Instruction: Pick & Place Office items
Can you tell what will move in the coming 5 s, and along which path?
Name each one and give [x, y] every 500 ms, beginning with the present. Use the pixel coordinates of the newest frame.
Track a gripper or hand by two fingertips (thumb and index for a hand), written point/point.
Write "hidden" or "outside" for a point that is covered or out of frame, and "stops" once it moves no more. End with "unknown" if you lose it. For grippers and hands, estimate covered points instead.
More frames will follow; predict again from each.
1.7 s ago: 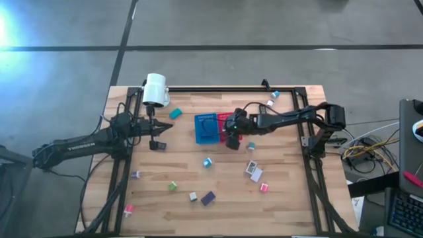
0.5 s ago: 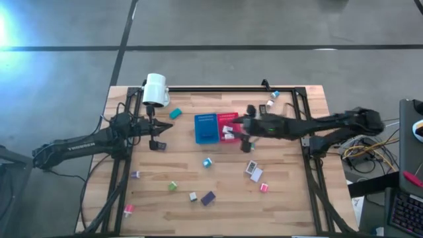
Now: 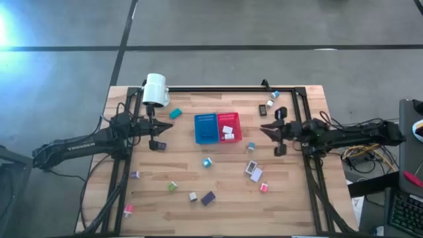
dark purple ink pad: [160, 145] [160, 145] [160, 145] [160, 145] [160, 145] [160, 145] [160, 145] hidden hidden hidden [176, 126]
robot's left gripper: [173, 126]/[173, 126] [173, 126]/[173, 126] [173, 125]/[173, 125] [171, 119]/[171, 119] [162, 126]/[162, 126] [160, 137]/[159, 143] [161, 138]/[158, 150] [162, 140]/[159, 151] [165, 140]/[163, 146] [180, 141]/[179, 146] [182, 123]/[182, 131]

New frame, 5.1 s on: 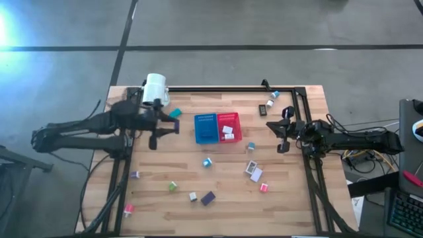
dark purple ink pad: [176, 126] [175, 123] [174, 120] [172, 116] hidden hidden hidden [206, 128] stops
robot's left gripper: [178, 121]/[178, 129] [167, 124]/[167, 131] [169, 125]/[169, 132] [174, 111]/[175, 118] [203, 112]/[204, 119] [211, 123]/[211, 128] [208, 123]/[209, 132] [203, 118]/[201, 130] [178, 111]/[178, 112] [176, 113]/[176, 113] [175, 114]/[175, 114]

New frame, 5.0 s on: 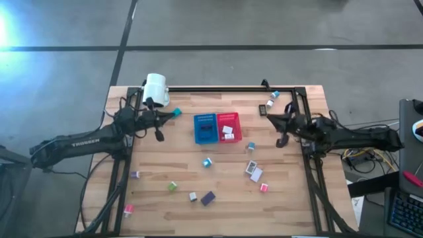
light blue and white stamp: [251, 146] [251, 146] [251, 146] [251, 146] [251, 146] [251, 146] [251, 146] hidden [239, 136] [252, 130] [262, 128]
robot's right gripper: [267, 115]/[267, 115] [255, 128]/[255, 128] [255, 136]/[255, 136] [253, 147]/[254, 141] [251, 151]/[253, 141] [251, 150]/[252, 140] [250, 150]/[251, 141] [249, 148]/[249, 143] [239, 140]/[239, 134] [252, 134]/[252, 128] [263, 130]/[264, 123]

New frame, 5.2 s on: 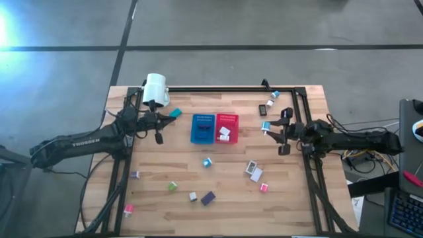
light blue and white stamp: [266, 127] [266, 126] [251, 120] [229, 125] hidden hidden hidden [225, 123] stops
robot's right gripper: [266, 130]/[266, 124] [268, 131]/[268, 125] [248, 124]/[250, 118] [229, 128]/[230, 123] [226, 131]/[227, 125] [223, 127]/[224, 122] [223, 127]/[224, 121] [223, 125]/[225, 118] [229, 111]/[230, 103] [266, 110]/[267, 108] [276, 115]/[276, 115]

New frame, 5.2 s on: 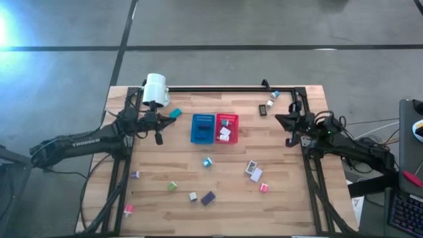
teal ink pad: [175, 114] [175, 114] [175, 114] hidden [175, 114] [175, 114] [175, 114] [175, 115] [178, 123] hidden hidden
robot's left gripper: [176, 120]/[176, 120] [177, 120]/[177, 120] [177, 113]/[177, 114] [178, 112]/[180, 117] [176, 106]/[181, 116] [174, 104]/[179, 113] [175, 108]/[180, 117] [176, 113]/[180, 123] [180, 122]/[181, 129] [181, 126]/[181, 131] [187, 125]/[186, 132]

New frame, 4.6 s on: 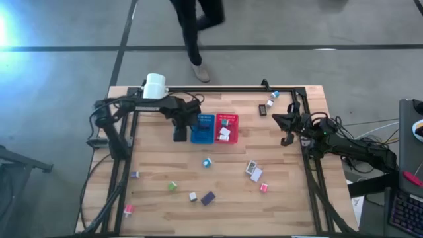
teal ink pad: hidden hidden [188, 133] [186, 136] hidden hidden [170, 127] [162, 129] [162, 133] hidden hidden
human hand: outside outside [232, 33]/[230, 40] [223, 35]/[220, 42] [210, 34]/[206, 40] outside outside outside [276, 24]/[266, 40] [320, 15]/[312, 24] [364, 7]/[358, 9]
robot's left gripper: [183, 125]/[183, 130] [187, 126]/[186, 133] [188, 129]/[187, 135] [188, 130]/[187, 136] [196, 131]/[195, 137] [202, 131]/[200, 138] [167, 119]/[165, 128] [163, 126]/[163, 134] [162, 129]/[162, 136] [174, 106]/[176, 113] [203, 126]/[203, 132]

